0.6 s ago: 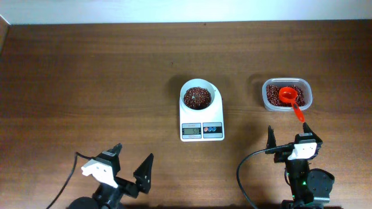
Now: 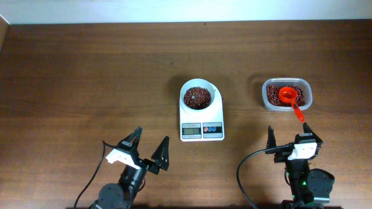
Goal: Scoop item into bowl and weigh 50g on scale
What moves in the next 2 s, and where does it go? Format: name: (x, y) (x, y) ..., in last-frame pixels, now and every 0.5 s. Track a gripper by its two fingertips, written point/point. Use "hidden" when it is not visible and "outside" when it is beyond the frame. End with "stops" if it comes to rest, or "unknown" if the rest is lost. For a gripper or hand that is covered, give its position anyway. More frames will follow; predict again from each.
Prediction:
robot's left gripper: (140, 128)/(166, 136) (111, 127)/(141, 128) (108, 128)/(138, 128) stops

